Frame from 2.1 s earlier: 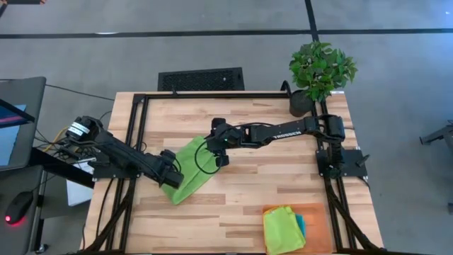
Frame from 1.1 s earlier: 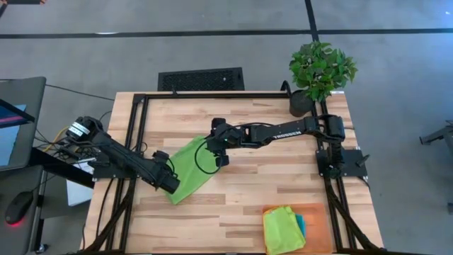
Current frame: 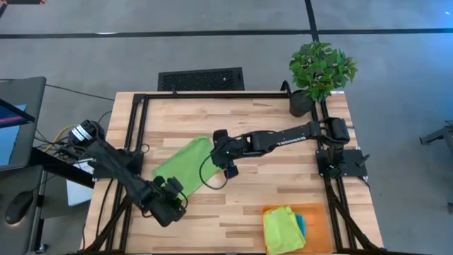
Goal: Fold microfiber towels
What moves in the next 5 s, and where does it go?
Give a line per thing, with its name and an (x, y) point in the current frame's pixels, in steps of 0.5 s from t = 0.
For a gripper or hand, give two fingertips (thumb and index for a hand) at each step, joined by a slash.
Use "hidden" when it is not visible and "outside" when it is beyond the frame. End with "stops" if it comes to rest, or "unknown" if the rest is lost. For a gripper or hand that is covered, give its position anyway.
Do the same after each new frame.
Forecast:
green microfiber towel: (188, 168) (188, 168) (188, 168) (190, 165) (197, 157) (204, 152) (207, 152) stops
robot's left gripper: (178, 196)/(182, 201) (174, 199)/(177, 205) (174, 199)/(176, 202) (176, 189)/(176, 189) (191, 165)/(191, 165) (207, 146)/(207, 146) (218, 142)/(218, 142) (221, 145)/(221, 148) (212, 146)/(211, 153) (210, 163)/(208, 170) (208, 161)/(207, 168)
robot's right gripper: (214, 161)/(211, 151) (214, 174)/(210, 164) (215, 180)/(212, 170) (222, 177)/(219, 167) (232, 165)/(229, 155) (233, 156)/(232, 146) (236, 152)/(234, 142) (236, 152)/(235, 142) (236, 152)/(235, 142) (236, 156)/(234, 146) (234, 166)/(229, 157)

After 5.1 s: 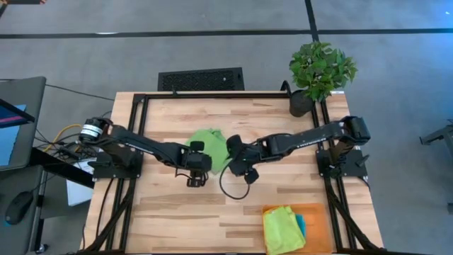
green microfiber towel: (210, 150) (211, 150) (212, 150) (214, 148) (224, 151) (240, 165) (255, 184) (265, 197) (275, 210) (282, 219) (283, 223)
robot's left gripper: (206, 163)/(205, 169) (200, 163)/(200, 171) (198, 163)/(198, 170) (198, 163)/(198, 170) (199, 163)/(199, 170) (201, 165)/(201, 173) (209, 168)/(209, 176) (223, 177)/(222, 185) (231, 179)/(230, 187) stops
robot's right gripper: (232, 167)/(227, 158) (224, 173)/(219, 165) (222, 168)/(217, 161) (222, 161)/(221, 158) (233, 163)/(233, 162) (247, 177)/(247, 176) (267, 190)/(266, 190) (281, 210)/(281, 209) (293, 232)/(293, 231) (289, 250)/(289, 249) (285, 249)/(284, 248)

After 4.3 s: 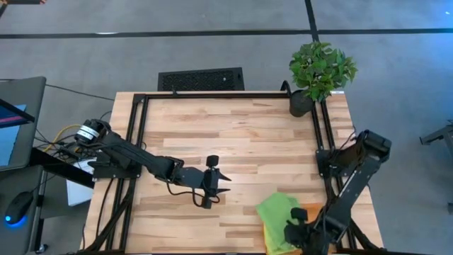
robot's left gripper: (232, 181)/(231, 189) (232, 181)/(231, 189) (232, 181)/(231, 189) (231, 182)/(230, 189) (212, 184)/(212, 184) (194, 178)/(194, 178) (185, 155)/(185, 155) (175, 140)/(175, 140) (172, 140)/(172, 140) (175, 144)/(175, 144) (177, 147)/(177, 147)
robot's right gripper: (290, 242)/(290, 242) (286, 249)/(286, 248) (282, 251)/(282, 246) outside/(290, 249) (285, 235)/(281, 223) (276, 185)/(276, 183) (285, 169)/(285, 168) (295, 159)/(295, 159) (292, 163)/(292, 162) (288, 166)/(288, 166) (287, 167)/(286, 165)

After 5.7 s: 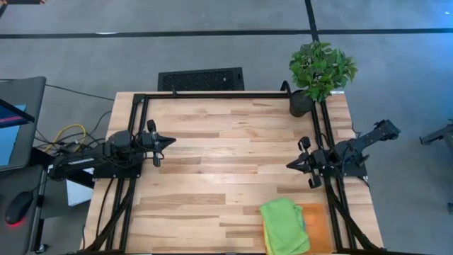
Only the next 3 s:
human hand: outside outside outside outside (0, 230)/(4, 218) (0, 212)/(11, 202) (1, 211)/(14, 201)

